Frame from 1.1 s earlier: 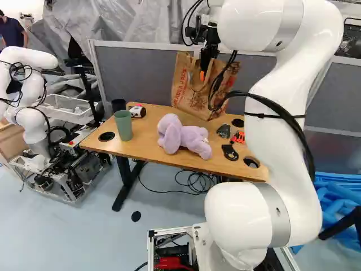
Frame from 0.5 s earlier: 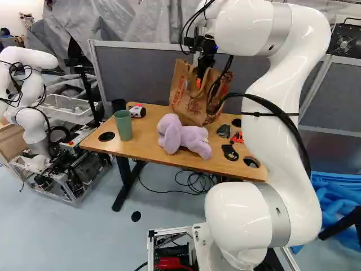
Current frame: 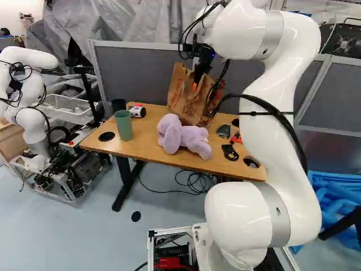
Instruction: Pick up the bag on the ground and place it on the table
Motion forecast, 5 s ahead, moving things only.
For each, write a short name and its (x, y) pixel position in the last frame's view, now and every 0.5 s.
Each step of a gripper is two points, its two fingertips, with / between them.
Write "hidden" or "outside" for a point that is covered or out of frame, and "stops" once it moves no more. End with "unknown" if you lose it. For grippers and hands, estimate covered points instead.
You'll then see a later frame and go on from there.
robot's right gripper: (195, 92)/(196, 92) (195, 97)/(196, 97) (195, 98)/(197, 98) (191, 94)/(204, 94) (190, 88)/(206, 87) (192, 83)/(208, 82) (194, 78)/(211, 77) (196, 72)/(214, 71) (198, 72)/(217, 71) stops

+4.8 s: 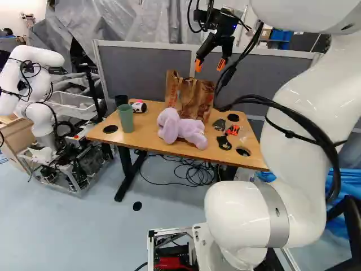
brown paper bag: (189, 98) (186, 93) (184, 90) stops
robot's right gripper: (198, 73)/(218, 72) (198, 73)/(218, 72) (198, 73)/(218, 72) (198, 76)/(217, 74) (196, 80)/(217, 78) (195, 87)/(216, 83) (194, 94)/(215, 90) (192, 102)/(214, 98) (191, 108)/(213, 105) (190, 114)/(212, 111) (188, 118)/(212, 116)

